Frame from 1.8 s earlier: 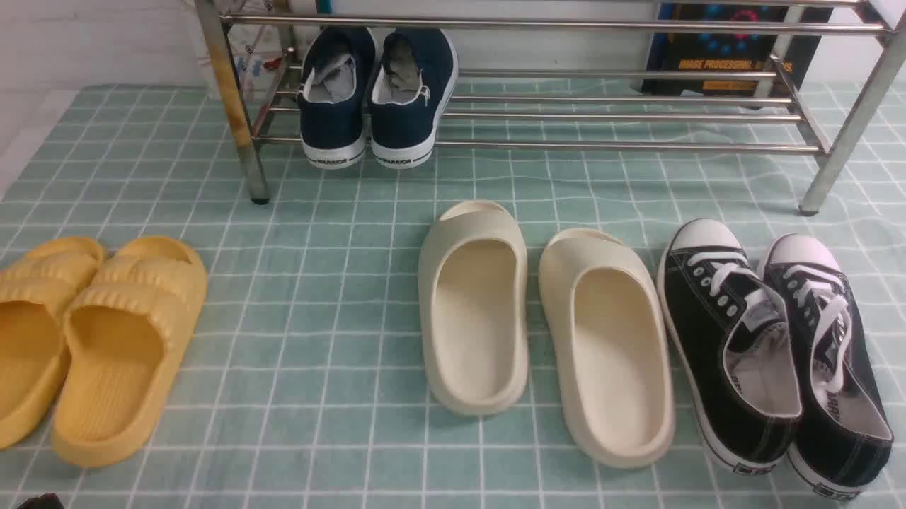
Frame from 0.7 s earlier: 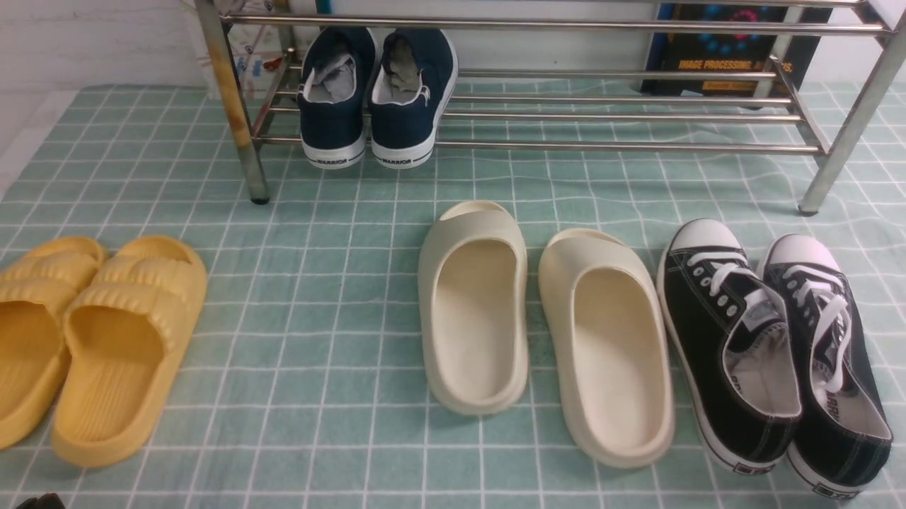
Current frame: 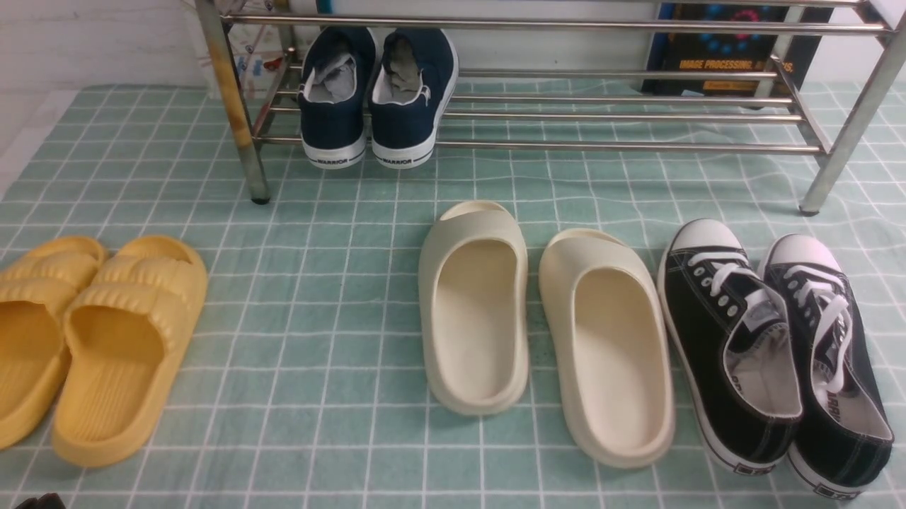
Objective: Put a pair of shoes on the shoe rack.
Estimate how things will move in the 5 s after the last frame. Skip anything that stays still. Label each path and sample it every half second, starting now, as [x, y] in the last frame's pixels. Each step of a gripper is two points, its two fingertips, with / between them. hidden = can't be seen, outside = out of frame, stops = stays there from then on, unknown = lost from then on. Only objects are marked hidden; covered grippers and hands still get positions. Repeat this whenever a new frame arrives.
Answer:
black canvas sneaker: [728, 348] [728, 348] [727, 347] [726, 347] [731, 328] [755, 235] [705, 161] [668, 118] [654, 106] [648, 104] [647, 104]
robot's right gripper: outside outside [812, 377]/[834, 362] [708, 439]/[760, 408] [730, 421]/[733, 420] [762, 302]/[765, 301] [713, 201]/[715, 200] [667, 168]/[669, 167] [651, 152]/[653, 151] [647, 135]/[660, 128] [690, 102]/[727, 81]

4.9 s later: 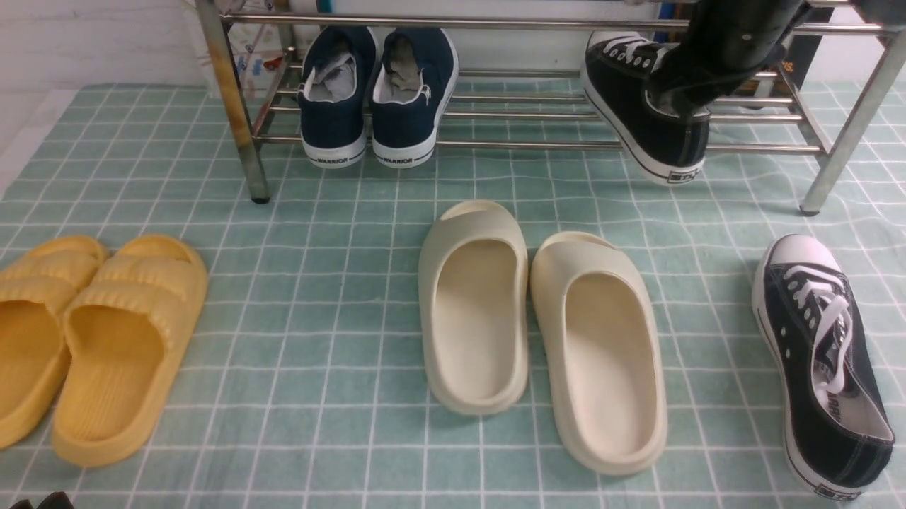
black canvas sneaker: [647, 105] [647, 102] [647, 100] [647, 98] [647, 98] [647, 98] [647, 98] [647, 98] [641, 88] stops
black canvas sneaker: [822, 368] [822, 368] [822, 368] [822, 368] [823, 368] [824, 368] [832, 283] [817, 219] [781, 173] [781, 123] [794, 107]
robot's right gripper: [678, 116]/[716, 94] [730, 175]/[730, 175] [692, 151]/[702, 148] [733, 121]/[793, 102] [810, 380]/[866, 367] [813, 425]/[830, 421] [856, 338]/[859, 338] [817, 242]/[819, 241] [770, 190]/[772, 189] [786, 119]/[788, 118] [835, 127]/[837, 126]

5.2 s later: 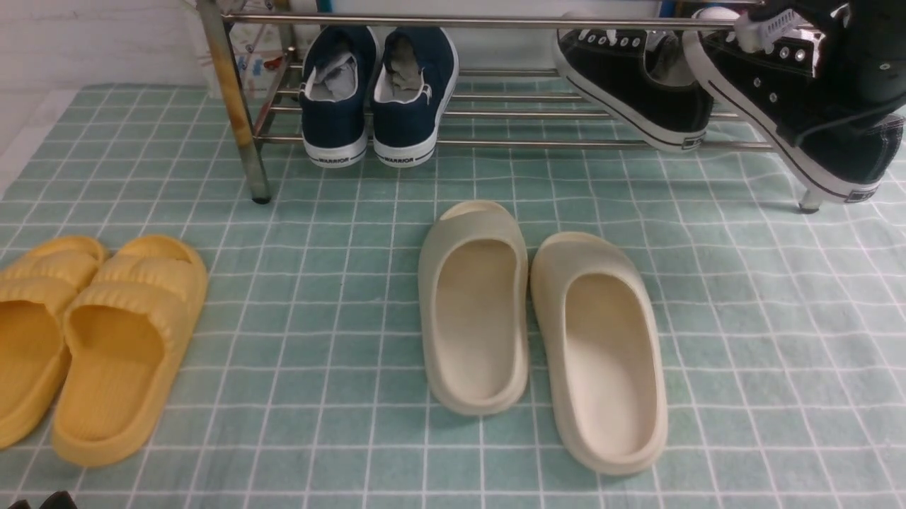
black canvas sneaker: [796, 107] [810, 99] [800, 94] [754, 97] [733, 97] [728, 94] stops
robot's right gripper: [838, 137]/[840, 135] [855, 92]/[858, 91] [831, 101]/[834, 100] [770, 106]/[772, 105] [708, 131]/[710, 129] [753, 90]/[755, 88] [725, 113]/[726, 111] [710, 95]/[747, 66] [823, 76]/[842, 65] outside outside

